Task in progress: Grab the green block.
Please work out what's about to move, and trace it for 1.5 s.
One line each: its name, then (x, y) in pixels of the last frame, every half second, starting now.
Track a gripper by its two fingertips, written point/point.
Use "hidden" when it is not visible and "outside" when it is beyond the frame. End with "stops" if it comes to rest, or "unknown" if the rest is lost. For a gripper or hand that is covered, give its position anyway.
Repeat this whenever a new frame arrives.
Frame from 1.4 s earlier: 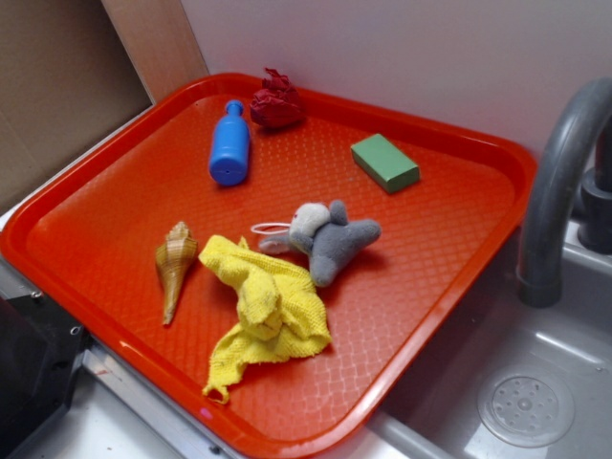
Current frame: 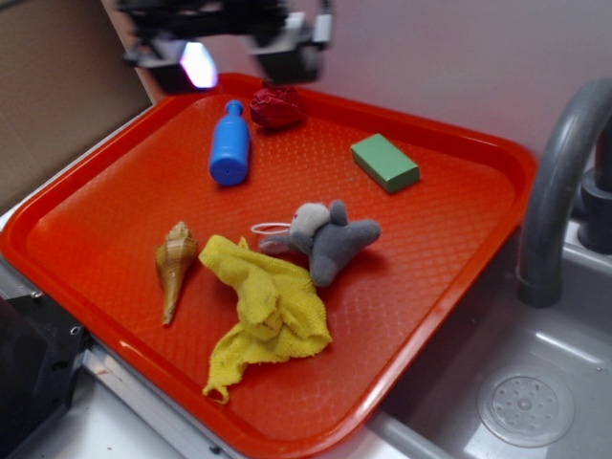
black gripper: (208, 90)/(271, 81) (270, 125)/(327, 114) (332, 159)/(384, 147) (355, 172)/(400, 166)

